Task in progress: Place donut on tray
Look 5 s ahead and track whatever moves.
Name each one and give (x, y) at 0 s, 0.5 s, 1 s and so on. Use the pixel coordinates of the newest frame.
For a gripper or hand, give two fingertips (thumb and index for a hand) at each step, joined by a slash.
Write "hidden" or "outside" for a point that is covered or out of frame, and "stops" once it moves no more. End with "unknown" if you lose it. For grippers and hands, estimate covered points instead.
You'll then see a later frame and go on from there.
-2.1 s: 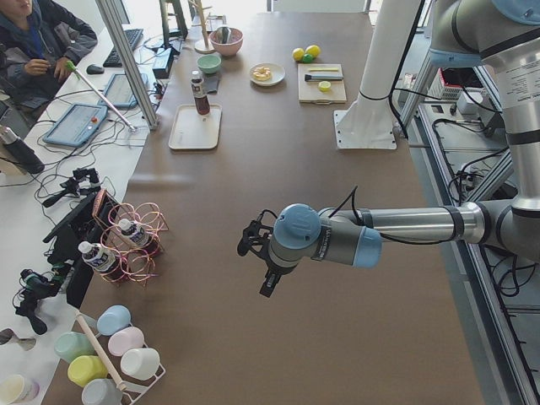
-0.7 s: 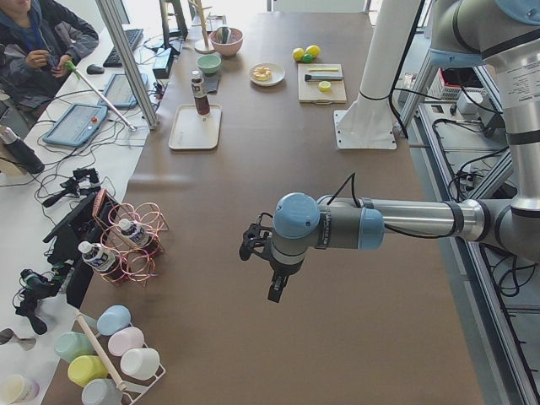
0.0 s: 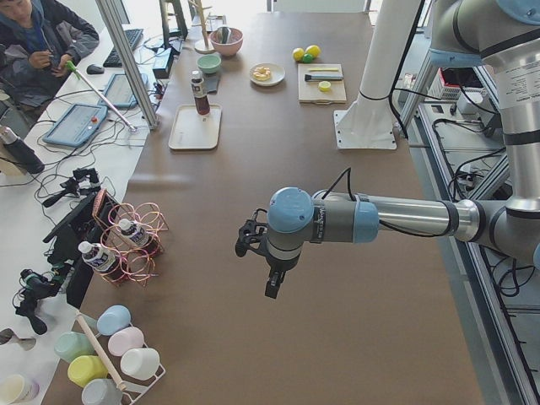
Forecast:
hand on the left: (50, 52)/(52, 56) (50, 56)/(52, 59) (50, 59)/(52, 61) (50, 61)/(52, 64) (49, 60)/(52, 62) (49, 58)/(52, 61) (46, 53)/(48, 56) (39, 46)/(42, 49) (40, 47)/(42, 50) (46, 55)/(48, 56) (42, 44)/(45, 45)
hand on the right: (58, 65)/(53, 70) (59, 63)/(54, 68) (59, 61)/(54, 66) (59, 60)/(55, 64) (59, 60)/(54, 63) (58, 59)/(53, 63) (56, 57)/(51, 61) (52, 54)/(47, 57) stops
robot's left gripper: (273, 291)/(283, 261) (271, 289)/(281, 258) (269, 284)/(280, 254) (268, 282)/(279, 253) (266, 281)/(278, 251) (263, 280)/(274, 250) (262, 280)/(274, 250) (264, 281)/(275, 251) (259, 271)/(268, 241) (240, 197)/(247, 172) (252, 145)/(255, 125)
robot's right gripper: outside (275, 1)/outside (275, 10)/(274, 5) (266, 33)/(268, 28) (264, 52)/(267, 47) (267, 62)/(269, 57) (268, 66)/(270, 62) (270, 65)/(270, 65) (268, 65)/(268, 65) (270, 67)/(270, 67) (270, 79)/(270, 79)

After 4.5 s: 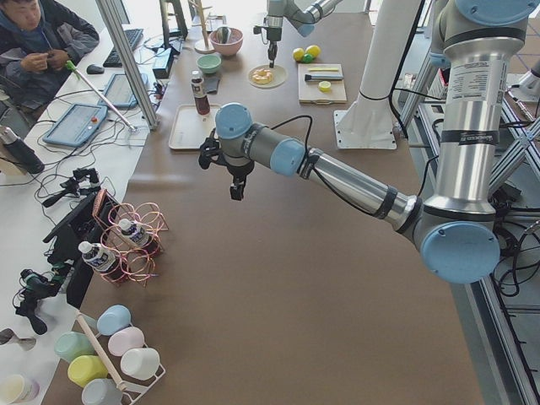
round cream plate: (267, 77) (267, 84) (267, 91) (267, 97) (267, 98) (267, 99) (263, 103) (242, 114) (219, 121) (202, 125) (198, 127)
golden glazed donut: (262, 76) (262, 83) (262, 90) (262, 96) (262, 97) (262, 98) (259, 102) (238, 112) (215, 119) (197, 124) (194, 126)
hand on the left: (46, 55)/(48, 57) (42, 44)/(45, 45) (38, 33)/(42, 33) (35, 23)/(39, 22) (34, 22)/(38, 21) (34, 22)/(38, 21) (38, 26)/(42, 25) (63, 46)/(66, 50) (67, 49)/(70, 53) stops
robot's left gripper: (240, 198)/(247, 173) (251, 145)/(255, 125) (270, 126)/(270, 109) (273, 119)/(272, 105) (274, 116)/(273, 108) (273, 113)/(273, 113) (270, 115)/(270, 114) (251, 126)/(251, 125) (223, 136)/(223, 135) (208, 140)/(208, 139) (202, 143)/(202, 143)
robot's right gripper: (270, 67)/(270, 67) (270, 79)/(270, 78) (269, 82)/(269, 82) (270, 81)/(271, 81) (271, 82)/(272, 82) (273, 82)/(273, 82) (272, 81)/(273, 79) (266, 70)/(271, 65) (263, 60)/(266, 53) (261, 52)/(263, 45) (261, 49)/(263, 42)

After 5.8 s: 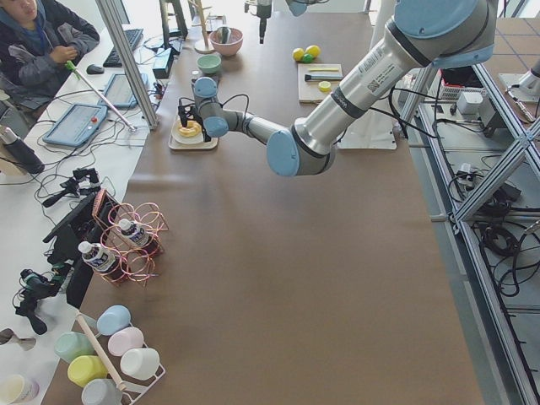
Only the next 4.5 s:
hand on the left: (73, 47)/(76, 51) (73, 47)/(76, 51) (73, 47)/(76, 51) (73, 48)/(76, 52) (71, 51)/(74, 56) (66, 57)/(69, 61) (60, 63)/(64, 66) (64, 65)/(69, 70) (68, 67)/(74, 74) (72, 68)/(78, 77)
robot's left gripper: (205, 142)/(202, 128) (220, 154)/(220, 135) (229, 183)/(237, 164) (236, 224)/(249, 203) (243, 240)/(255, 217) (246, 243)/(258, 219) (245, 242)/(257, 218) (244, 240)/(256, 216) (245, 242)/(257, 218) (244, 246)/(255, 221)
robot's right gripper: (261, 43)/(262, 36) (256, 32)/(256, 25) (255, 18)/(253, 12) (257, 9)/(255, 2) (255, 3)/outside (255, 0)/outside outside stops

